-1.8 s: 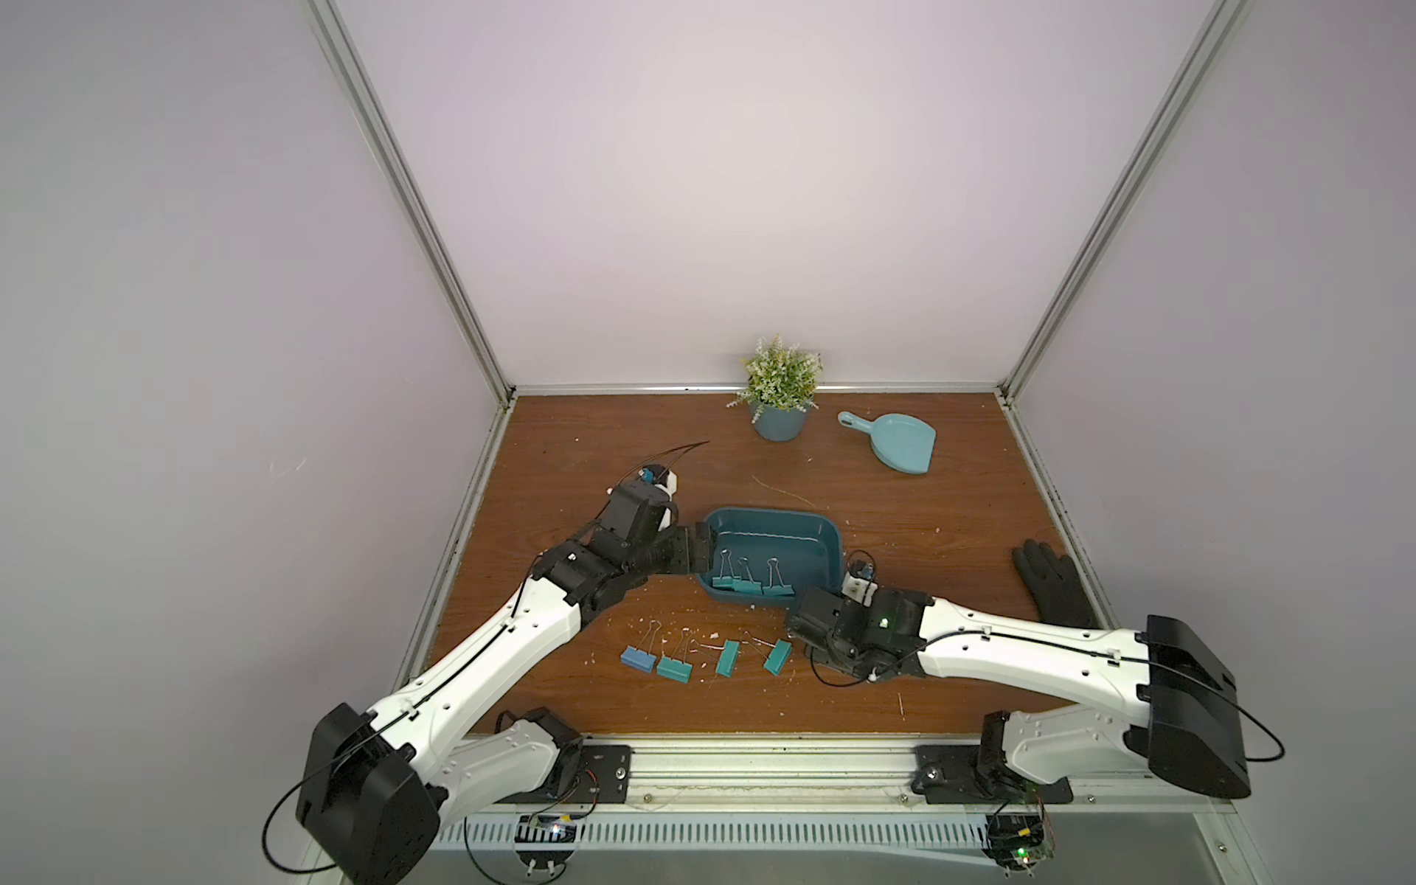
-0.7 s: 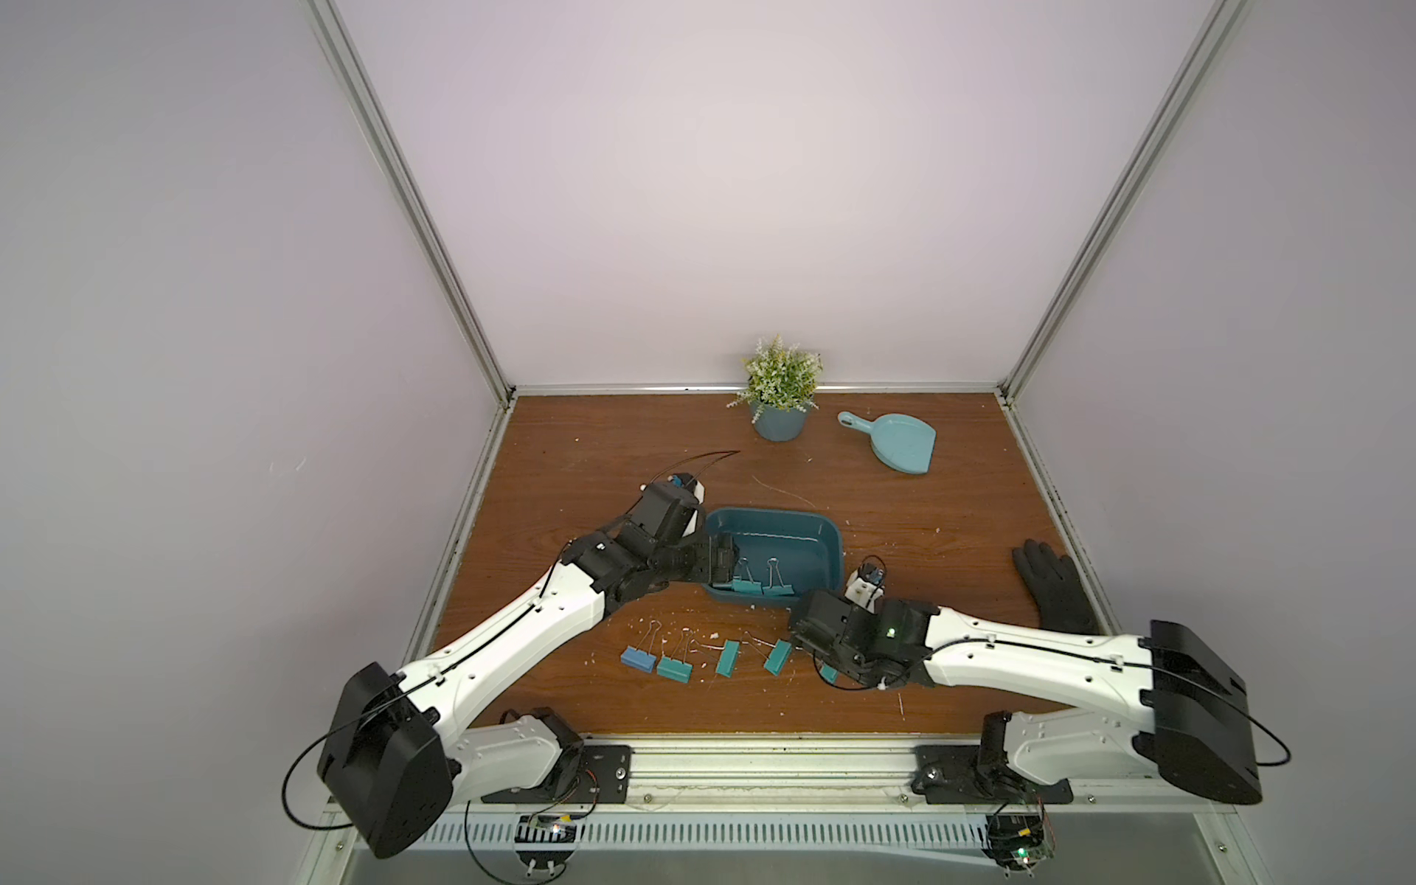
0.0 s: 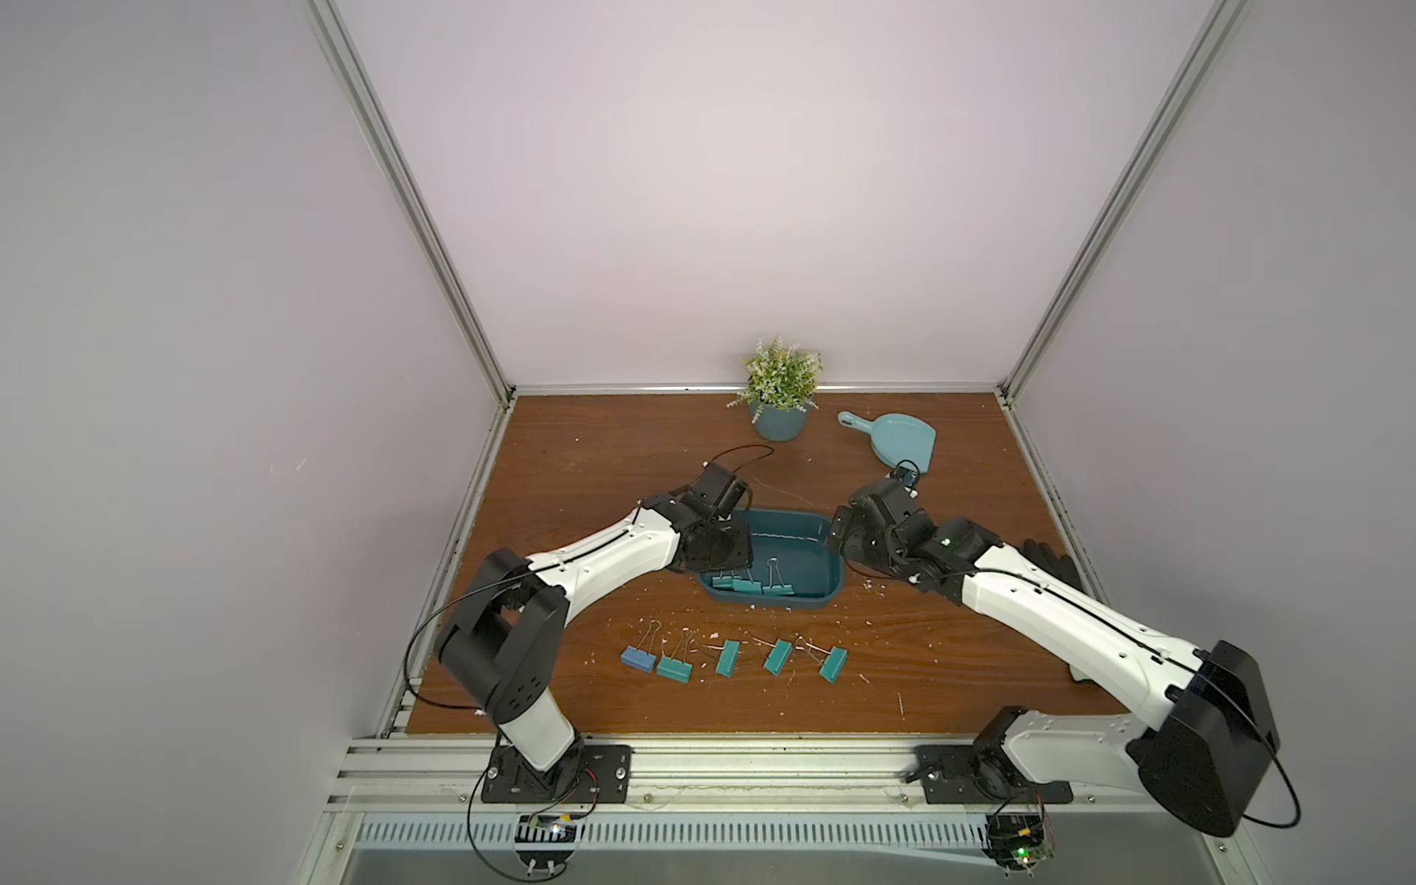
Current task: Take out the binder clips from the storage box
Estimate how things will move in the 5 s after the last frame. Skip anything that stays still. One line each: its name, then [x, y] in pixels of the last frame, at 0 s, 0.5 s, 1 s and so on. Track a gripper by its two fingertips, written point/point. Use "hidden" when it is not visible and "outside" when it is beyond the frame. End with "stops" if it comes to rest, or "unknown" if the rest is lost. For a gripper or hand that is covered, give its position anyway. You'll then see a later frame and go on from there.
teal binder clip: [723, 582] [723, 582] [723, 582] [723, 582] [727, 579] [728, 576] [728, 575] [730, 575] [731, 570] [713, 541] [615, 597]
robot's left gripper: [731, 563]/[755, 558] [739, 566]/[759, 561] [751, 547]/[771, 543] [728, 557]/[752, 549] [731, 558]/[751, 552] [748, 544]/[768, 540] [739, 549]/[749, 550] [738, 556]/[746, 557] [738, 554]/[738, 554] [718, 506]/[718, 506] [603, 577]/[604, 577]
robot's right gripper: [834, 528]/[886, 548] [837, 525]/[890, 541] [836, 526]/[889, 541] [832, 525]/[884, 540] [832, 525]/[883, 539] [831, 526]/[883, 539] [827, 527]/[878, 541] [826, 527]/[877, 541] [824, 529]/[875, 542] [800, 518]/[850, 527] [762, 521]/[812, 524]

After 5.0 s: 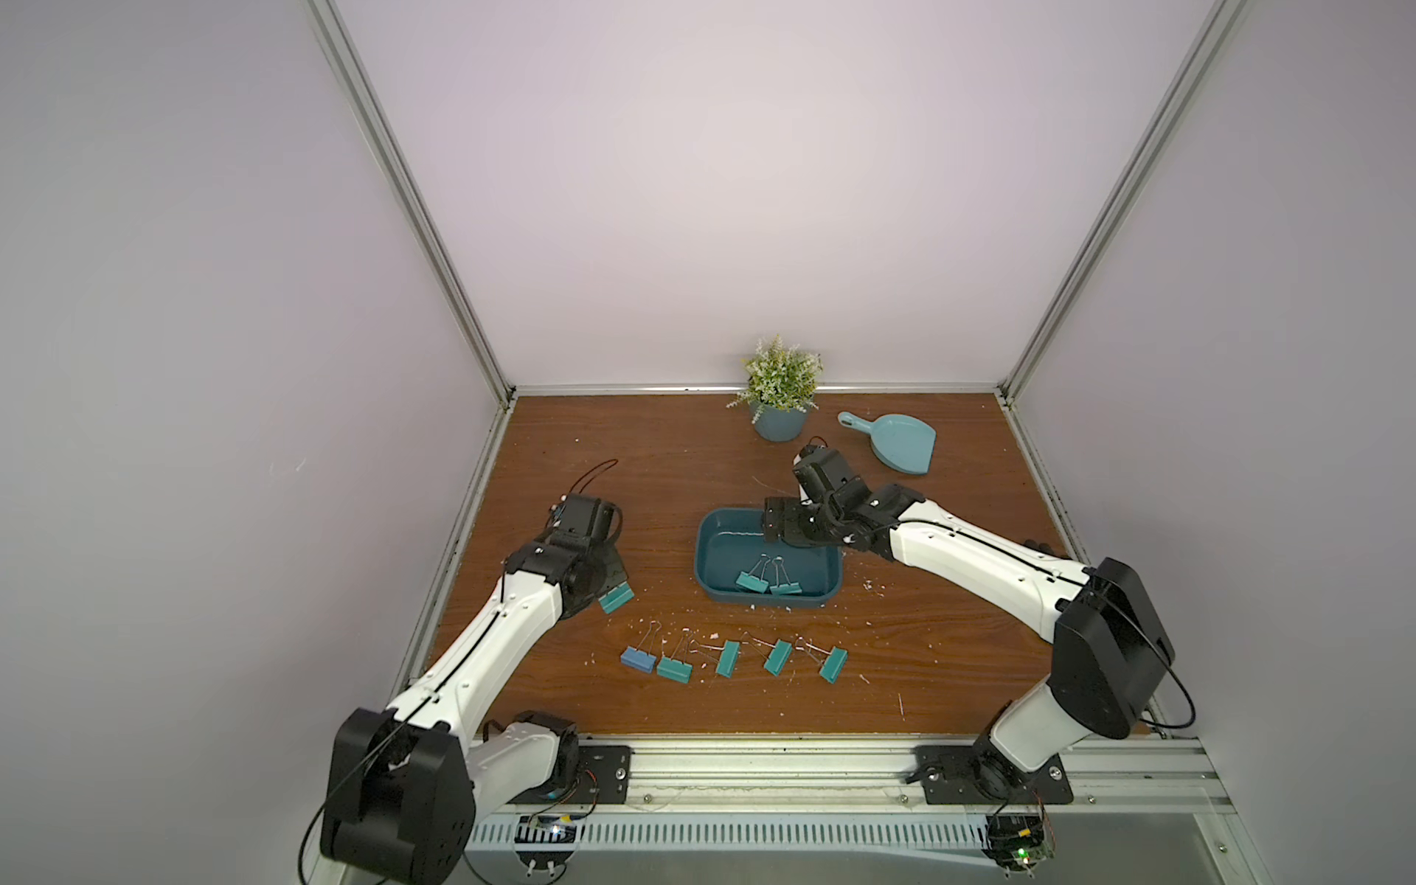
teal binder clip: [615, 597] [606, 634] [599, 652] stops
teal binder clip: [783, 586] [783, 586] [783, 586] [783, 586] [767, 581] [761, 566] [761, 566] [761, 566] [768, 568] [789, 544] [866, 619]
teal binder clip: [752, 582] [752, 582] [752, 582] [752, 582] [726, 574] stops
robot's left gripper: [603, 577]/[603, 577] [588, 623]/[588, 623] [582, 646]/[590, 638] [572, 592]/[604, 565] [572, 589]/[605, 563] [572, 590]/[605, 564] [572, 590]/[605, 564] [566, 581]/[613, 546] [581, 561]/[629, 530] [611, 548]/[659, 525] [658, 539]/[705, 525]
robot's right gripper: [762, 521]/[812, 524] [746, 529]/[786, 528] [759, 554]/[776, 553] [769, 558]/[778, 557] [765, 555]/[766, 554] [764, 535]/[765, 535] [764, 538]/[775, 537] [767, 550]/[777, 549] [771, 553]/[771, 553] [790, 517]/[790, 517] [879, 602]/[879, 602]

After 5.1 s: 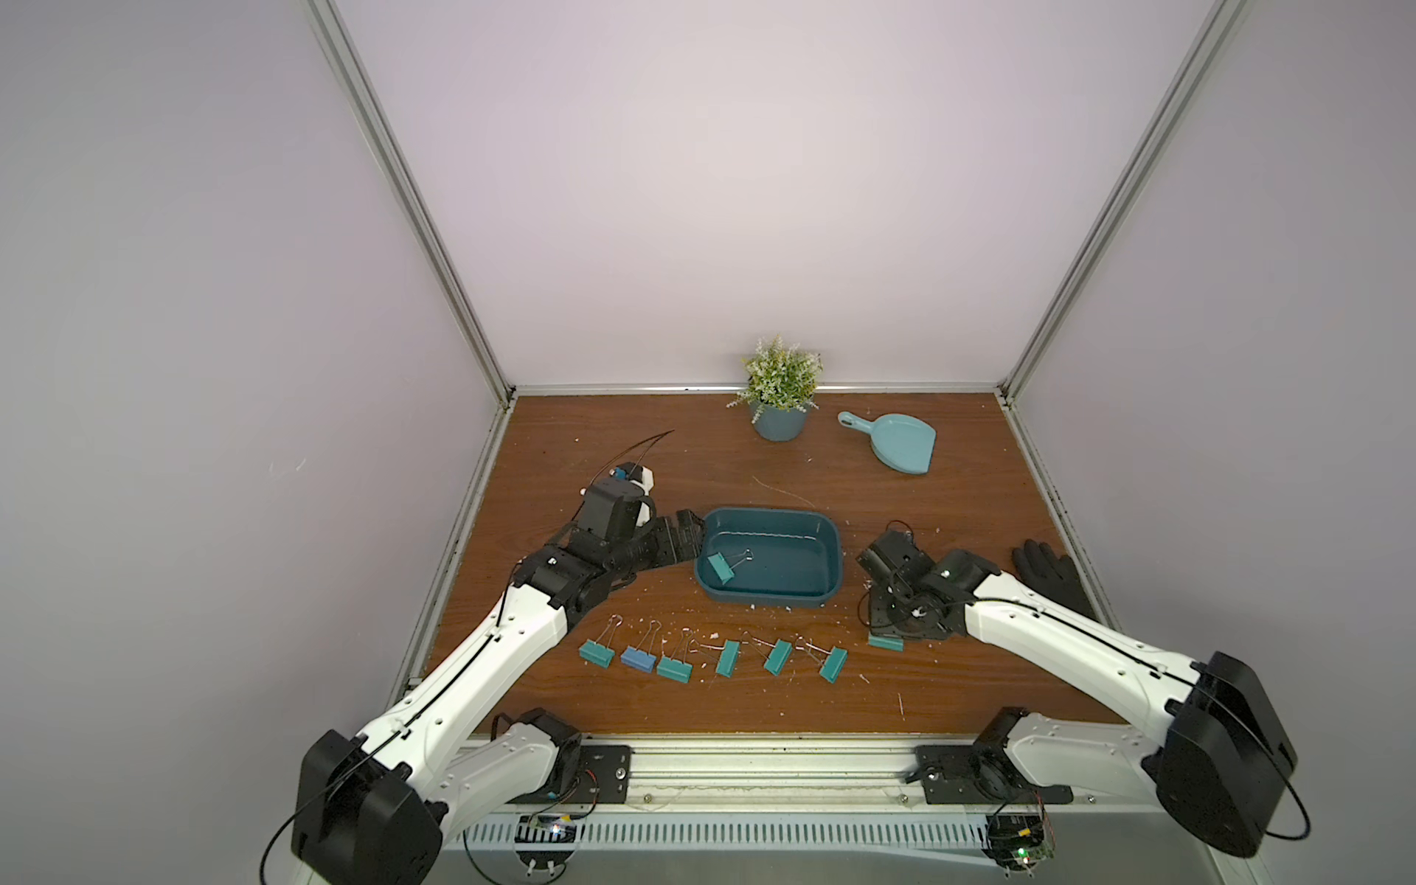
teal binder clip: [721, 566] [721, 566] [721, 566] [721, 566] [719, 566] hidden hidden [739, 529] hidden hidden [730, 549]
robot's left gripper: [661, 540]/[708, 527] [667, 541]/[714, 529] [665, 544]/[712, 531] [629, 548]/[677, 527] [621, 549]/[671, 528] stops
robot's right gripper: [892, 620]/[892, 620] [885, 648]/[885, 648] [849, 601]/[868, 603] [759, 555]/[773, 555] [717, 574]/[730, 573] [717, 563]/[732, 561] [742, 542]/[759, 540] [741, 528]/[770, 521] [733, 543]/[765, 532] [719, 552]/[747, 541] [740, 542]/[756, 531]

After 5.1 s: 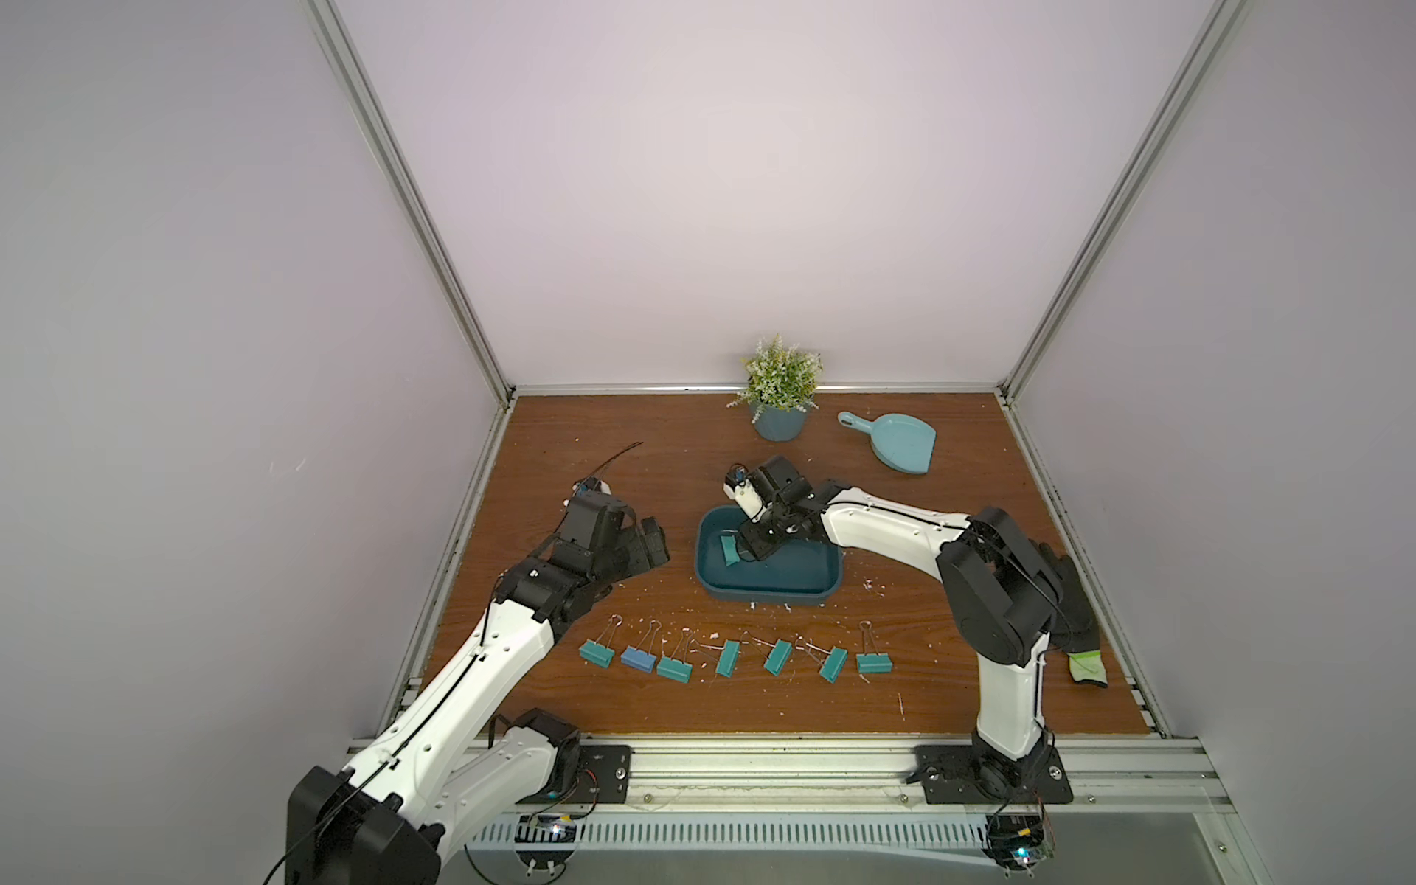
teal binder clip: [730, 549] [728, 544] [726, 551] [726, 553] [725, 553] [728, 548] [772, 543] [864, 573] [907, 619] [898, 626] [897, 626]
robot's left gripper: [612, 554]/[663, 533] [612, 555]/[662, 534] [612, 556]/[663, 535] [612, 557]/[663, 535] [612, 557]/[662, 535] [612, 557]/[663, 535] [620, 555]/[669, 534] [642, 552]/[690, 534] [655, 556]/[702, 539] [681, 553]/[714, 545] [698, 559]/[707, 557]
robot's right gripper: [741, 543]/[756, 532] [740, 547]/[751, 538] [738, 557]/[743, 553] [742, 551]/[750, 543] [739, 554]/[747, 546] [737, 553]/[738, 552] [767, 529]/[768, 528] [890, 597]/[891, 597] [920, 652]/[921, 653] [889, 635]/[929, 648] [868, 574]/[924, 588]

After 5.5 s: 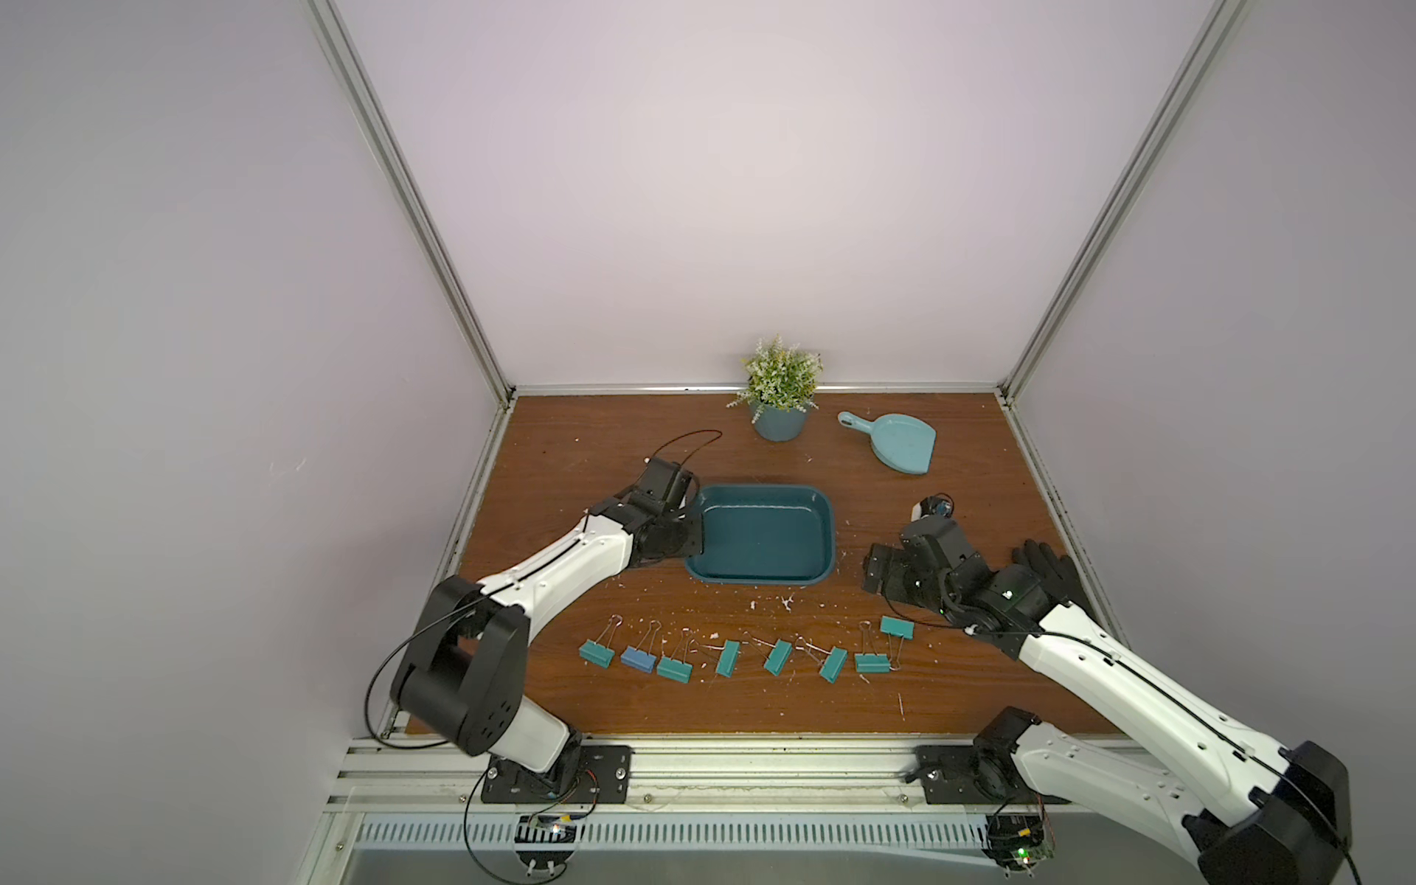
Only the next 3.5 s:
robot's left gripper: [696, 540]/[698, 540] [686, 520]/[688, 519] [699, 534]/[701, 534] [701, 554]/[704, 554] [673, 533]/[723, 524] [530, 529]/[581, 502] [527, 542]/[579, 522] [547, 517]/[600, 507]
robot's right gripper: [866, 561]/[921, 575] [862, 551]/[916, 564] [862, 553]/[917, 566] [863, 556]/[918, 569] [864, 548]/[920, 559] [921, 531]/[980, 540] [931, 514]/[988, 521] [923, 515]/[977, 517]

